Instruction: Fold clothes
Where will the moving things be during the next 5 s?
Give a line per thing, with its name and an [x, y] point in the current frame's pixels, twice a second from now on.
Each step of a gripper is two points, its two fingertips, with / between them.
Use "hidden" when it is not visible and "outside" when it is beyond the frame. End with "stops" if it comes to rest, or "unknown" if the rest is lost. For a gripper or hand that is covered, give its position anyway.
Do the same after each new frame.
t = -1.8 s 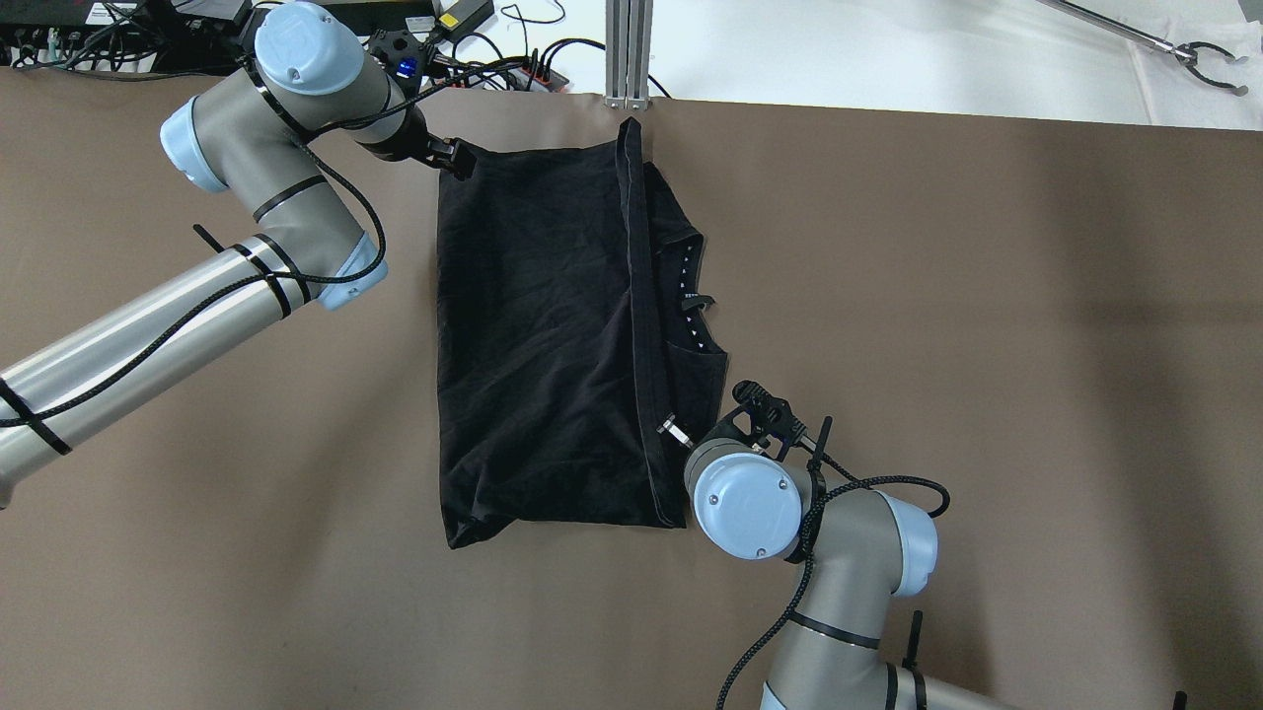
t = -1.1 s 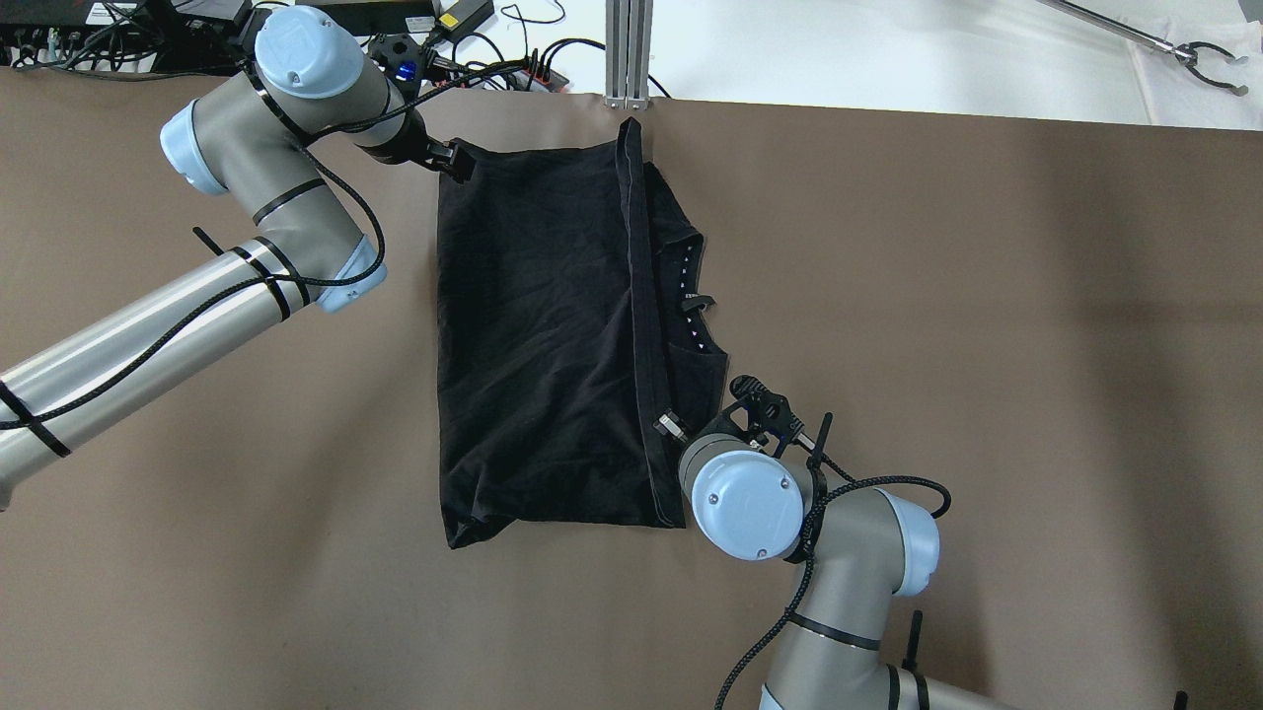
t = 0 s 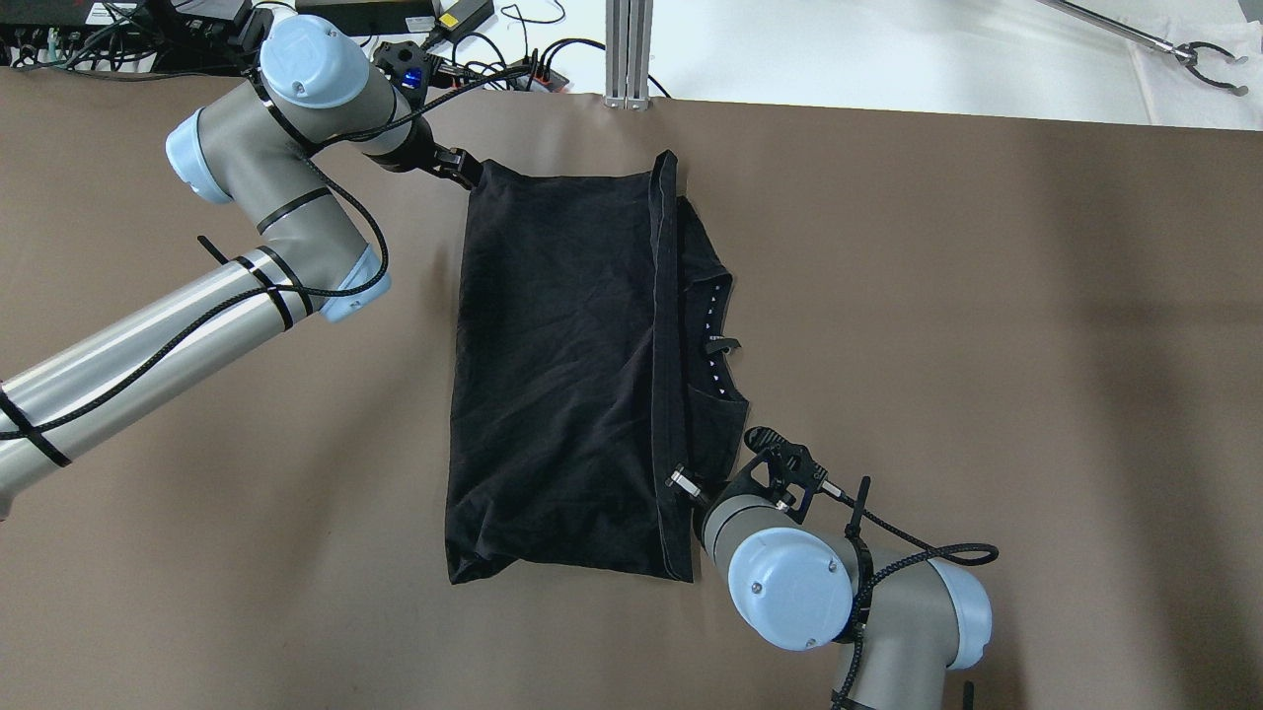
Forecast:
robot's right gripper: [703, 488]/[706, 491] [677, 456]/[733, 485] [671, 420]/[740, 443] [637, 379]/[704, 390] [662, 367]/[725, 368] [738, 353]/[802, 344] [737, 350]/[805, 341] [670, 420]/[741, 415] [653, 507]/[717, 496] [674, 517]/[696, 512] [677, 516]/[690, 512]

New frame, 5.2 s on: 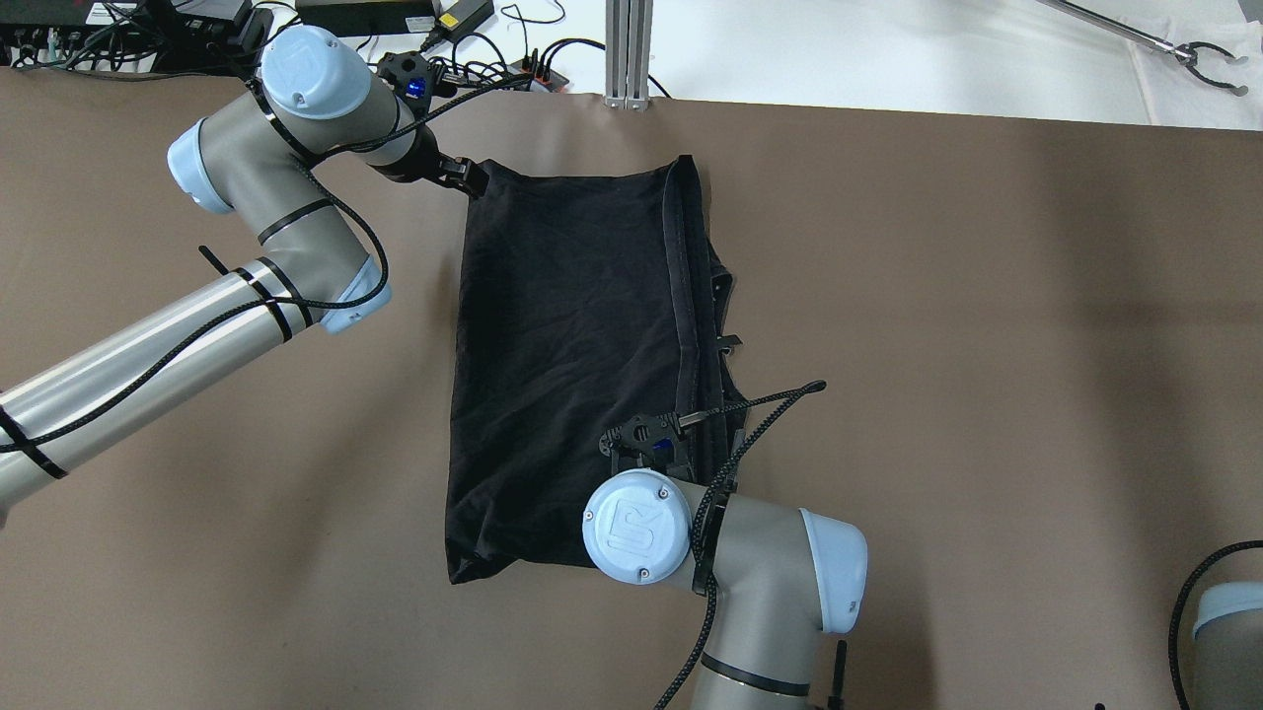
robot's right gripper: [680, 515]/[688, 513] [713, 519]/[714, 519] [749, 527]/[756, 525] [716, 512]/[763, 501] [688, 445]/[756, 430] [702, 379]/[765, 361] [725, 358]/[787, 338] [744, 331]/[807, 312] [679, 292]/[743, 279] [672, 286]/[734, 275] [685, 273]/[746, 262]

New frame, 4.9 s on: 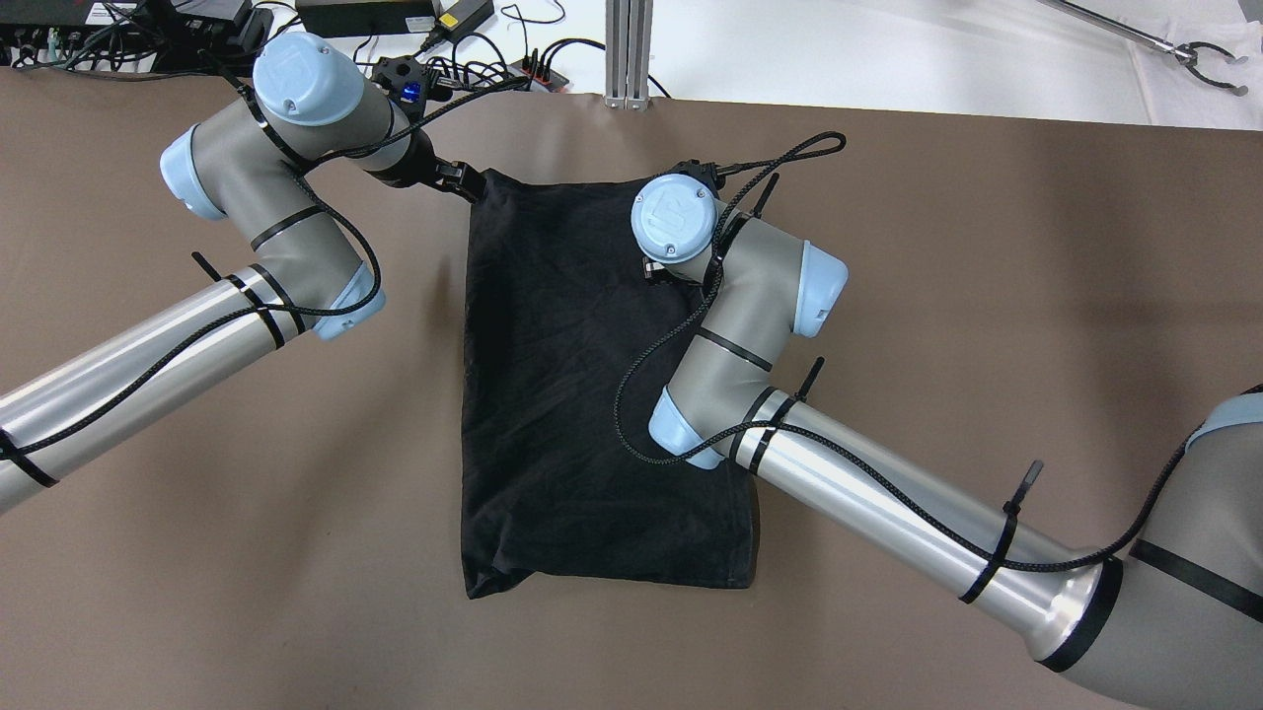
robot's left gripper: [414, 180]/[474, 196] [414, 179]/[474, 195] [412, 181]/[472, 197] [417, 188]/[478, 201] [420, 266]/[481, 270] [432, 343]/[489, 347] [462, 370]/[488, 373] [477, 368]/[478, 368] [467, 350]/[468, 350] [457, 342]/[467, 343] [389, 353]/[450, 357]
robot's right gripper: [680, 276]/[741, 265] [705, 264]/[767, 252] [725, 266]/[785, 255] [719, 271]/[783, 262] [743, 298]/[811, 292] [744, 310]/[814, 308] [746, 312]/[815, 310] [746, 324]/[814, 321] [746, 327]/[814, 325] [745, 332]/[813, 329] [734, 337]/[802, 342]

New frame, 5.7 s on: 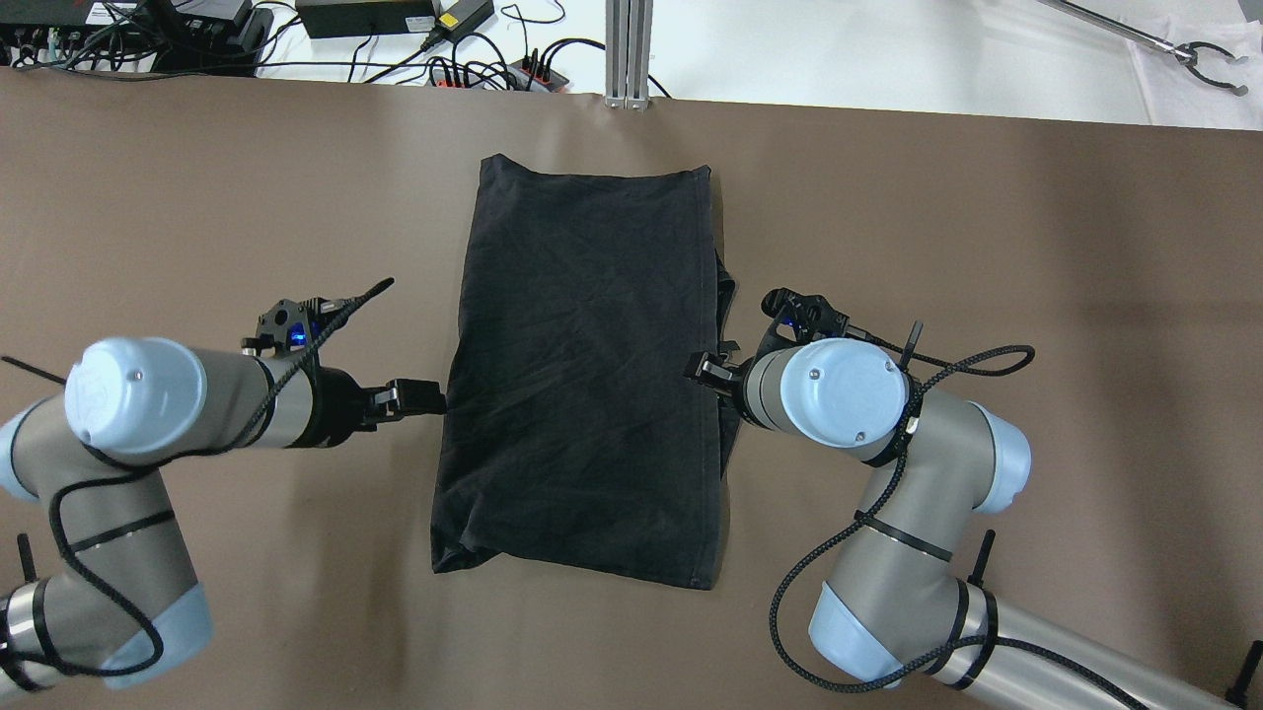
robot's left gripper: [396, 465]/[459, 441] [404, 544]/[462, 509] [402, 556]/[457, 522] [422, 562]/[460, 539] [428, 565]/[460, 546] [439, 559]/[452, 551] [446, 558]/[457, 552] [455, 553]/[457, 552] stops
robot's right gripper: [701, 386]/[762, 419] [697, 392]/[757, 427] [693, 397]/[754, 431] [693, 397]/[754, 431] [694, 399]/[755, 432] [694, 401]/[756, 434] [695, 402]/[756, 435] [689, 412]/[750, 444] [694, 459]/[750, 495] [695, 480]/[731, 511] [693, 477]/[727, 509]

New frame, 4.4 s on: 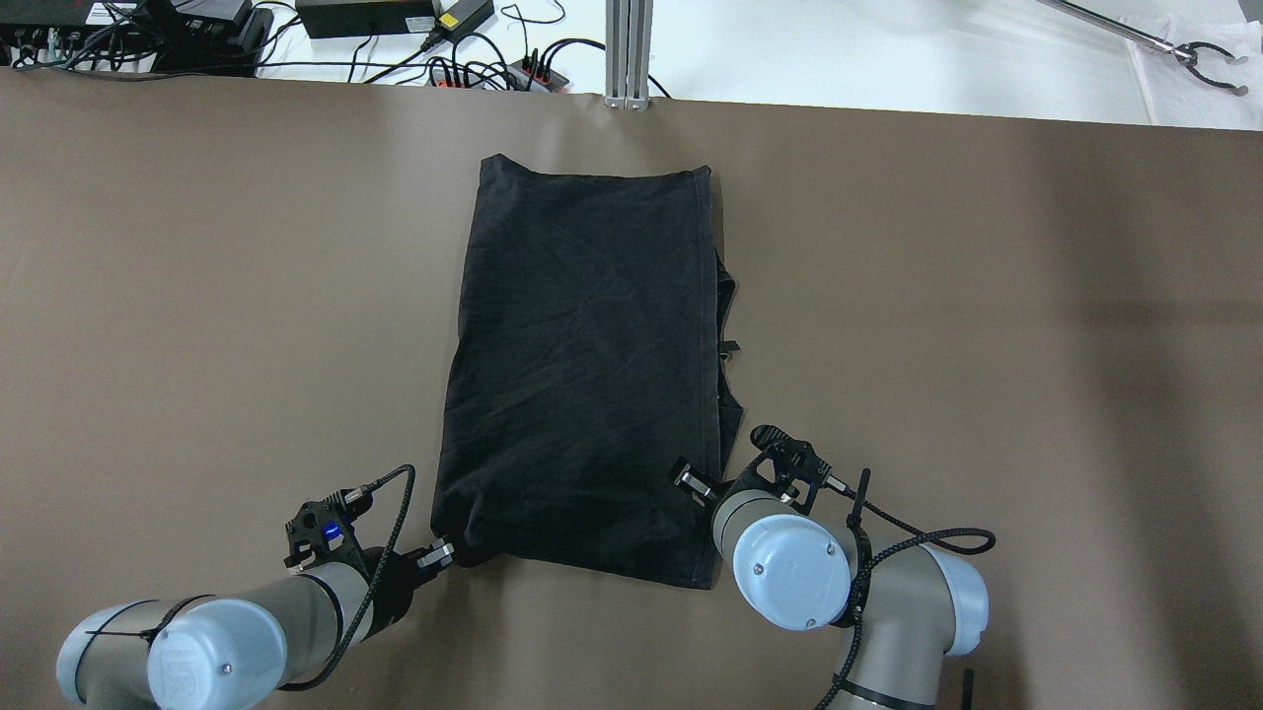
black t-shirt: [590, 375] [590, 375] [590, 375] [590, 374] [590, 373] [591, 374] [617, 427] [637, 457] [649, 403] [661, 350] [661, 338]
robot's left gripper: [454, 552]/[456, 551] [453, 550]/[455, 550] [453, 550]/[455, 549] [453, 550]/[454, 549] [453, 550]/[454, 549] [464, 546]/[466, 545] [467, 566]/[468, 565] [475, 457]/[477, 456] [520, 334]/[522, 332] [579, 244]/[581, 243] [563, 218]/[565, 217]
robot's right gripper: [691, 477]/[739, 515] [694, 478]/[729, 510] [691, 475]/[723, 505] [697, 465]/[722, 489] [697, 470]/[701, 473] [700, 474]/[702, 476] [717, 550]/[719, 551] [742, 498]/[744, 499] [765, 407]/[767, 408] [756, 361]/[758, 362] [733, 296]/[734, 297]

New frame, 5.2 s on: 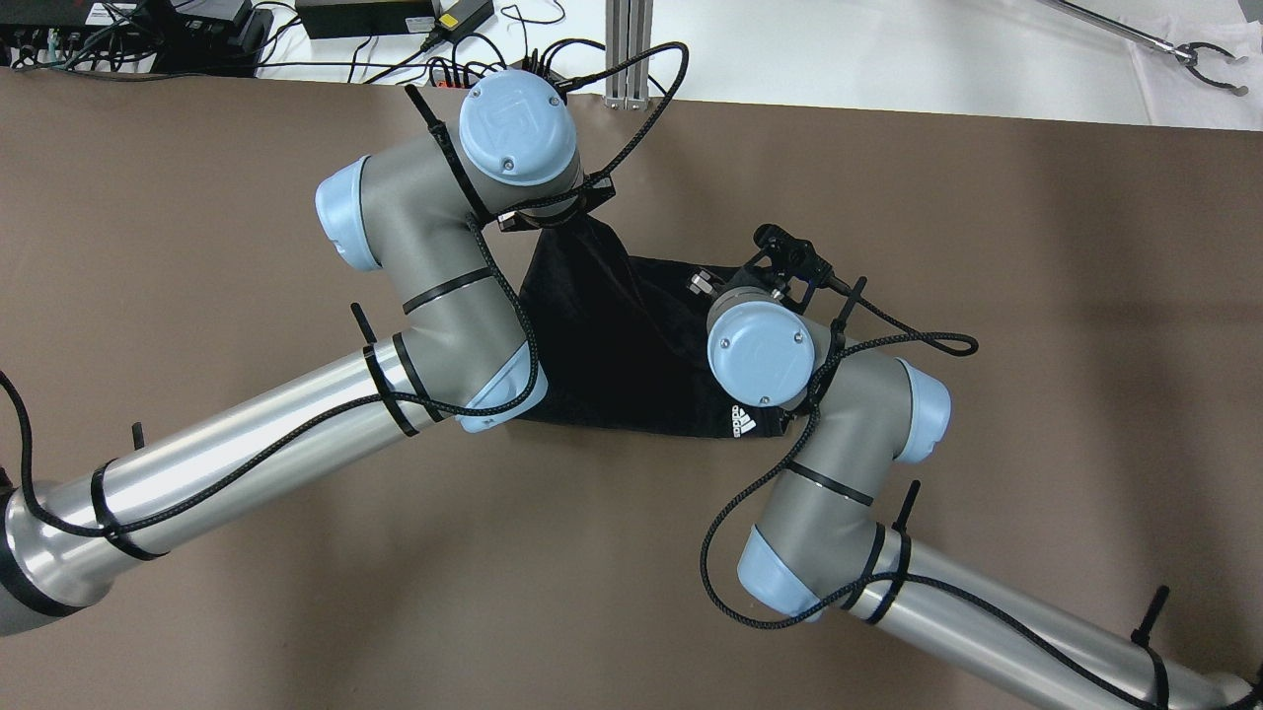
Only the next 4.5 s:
metal reacher tool: [1160, 41] [1160, 41] [1160, 41] [1160, 41] [1160, 41] [1160, 41] [1174, 40] [1191, 37] [1198, 35] hidden
robot's left gripper: [555, 219]/[557, 218] [541, 222]/[565, 218] [513, 233]/[580, 221] [506, 239]/[573, 226] [498, 243]/[565, 230] [493, 245]/[560, 233] [483, 249]/[550, 237] [465, 259]/[533, 246] [446, 267]/[515, 255] [258, 263]/[331, 261]
robot's right gripper: [735, 279]/[736, 280] [735, 250]/[753, 263] [715, 243]/[762, 284] [705, 280]/[741, 321] [712, 287]/[715, 291] [724, 245]/[724, 246] [724, 216]/[727, 218] [690, 190]/[724, 214] [707, 218]/[762, 252] [852, 266]/[923, 268]

